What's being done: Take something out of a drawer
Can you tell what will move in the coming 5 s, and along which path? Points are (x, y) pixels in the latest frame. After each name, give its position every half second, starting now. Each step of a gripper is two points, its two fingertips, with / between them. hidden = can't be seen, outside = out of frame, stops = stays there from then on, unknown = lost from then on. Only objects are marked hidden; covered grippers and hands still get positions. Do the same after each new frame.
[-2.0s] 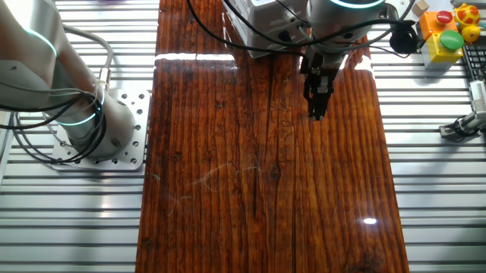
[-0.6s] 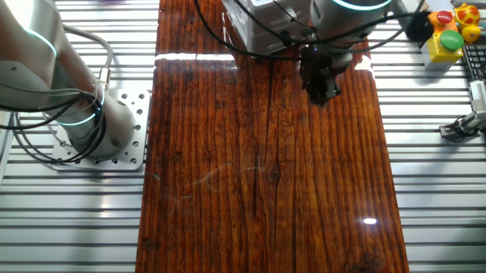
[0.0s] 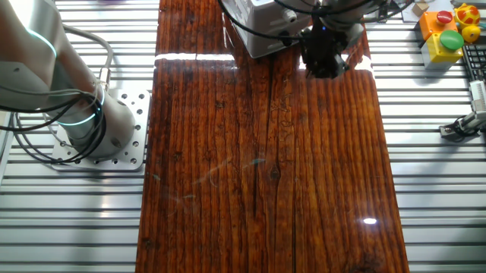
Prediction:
gripper: (310, 77)/(310, 77) (310, 77)/(310, 77) (310, 77)/(310, 77) (311, 77)/(311, 77) (310, 76)/(310, 76) (310, 52)/(313, 52) (294, 31)/(312, 28) (281, 26)/(311, 17) (283, 25)/(304, 17) (281, 27)/(299, 20) (283, 25)/(297, 20)

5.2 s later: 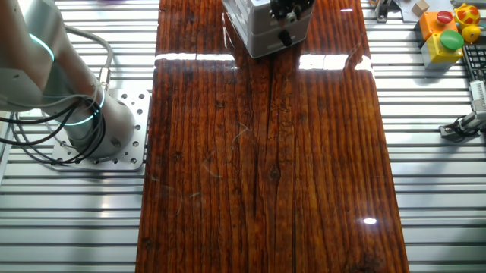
white plastic drawer with grey knob: (278, 5) (278, 5) (278, 5) (278, 5) (279, 7) (280, 10) (281, 13) (282, 16) (284, 20) (285, 24) (287, 27)
wooden cube: hidden hidden hidden hidden hidden hidden (274, 15) (275, 18) (276, 20) (277, 24) (279, 26)
gripper: (283, 25)/(296, 20) (285, 24)/(294, 21) (285, 25)/(294, 21) (285, 25)/(294, 21) (286, 28)/(295, 24) (288, 31)/(296, 28) (289, 35)/(298, 32) (290, 40)/(299, 36) (291, 44)/(300, 40) (293, 49)/(301, 45) (296, 52)/(305, 48)

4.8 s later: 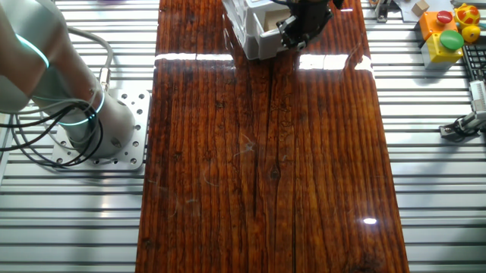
white plastic drawer with grey knob: (286, 26) (288, 29) (289, 31) (289, 32) stops
wooden cube: (278, 25) (279, 28) (281, 30) (281, 32) stops
gripper: (295, 51)/(304, 47) (296, 54)/(305, 50) (296, 57)/(305, 53) (297, 59)/(306, 55) (297, 62)/(306, 57) (298, 62)/(306, 58) (295, 58)/(311, 52) (284, 38)/(318, 30) (283, 22)/(314, 16) (284, 22)/(308, 17) (277, 24)/(302, 19)

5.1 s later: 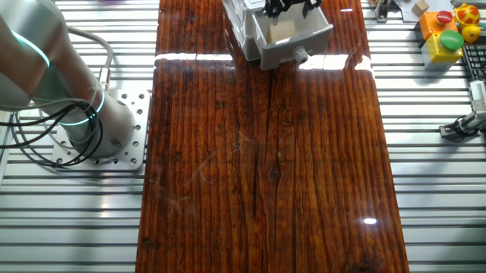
wooden cube: (282, 34) (282, 34) (282, 34) (282, 34) (282, 33) (283, 33) (283, 33) (283, 30) (284, 27) (287, 24) (292, 20)
gripper: (277, 24)/(302, 19) (274, 27)/(307, 21) (273, 30)/(305, 25) (270, 32)/(302, 27) (267, 34)/(299, 29) (267, 35)/(298, 30) (269, 36)/(296, 32) (270, 30)/(293, 28) (270, 24)/(294, 22) (276, 20)/(300, 19) (281, 14)/(306, 13)

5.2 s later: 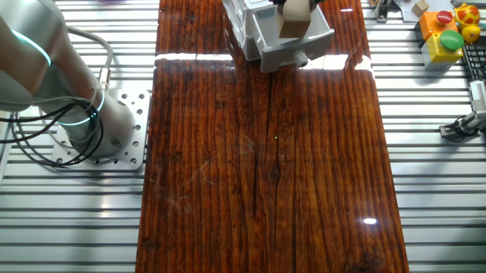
wooden cube: (295, 19) (302, 28) (311, 42) (314, 58) (315, 76) (314, 91) (309, 99) (304, 101) (299, 103) stops
gripper: (283, 12)/(308, 11) (287, 15)/(313, 14) (298, 36)/(324, 34) (304, 56)/(330, 53) (305, 71)/(331, 69) (305, 87)/(329, 85) (297, 96)/(320, 96) (291, 97)/(314, 98) (290, 97)/(313, 98) (289, 97)/(313, 98) (293, 88)/(314, 90)

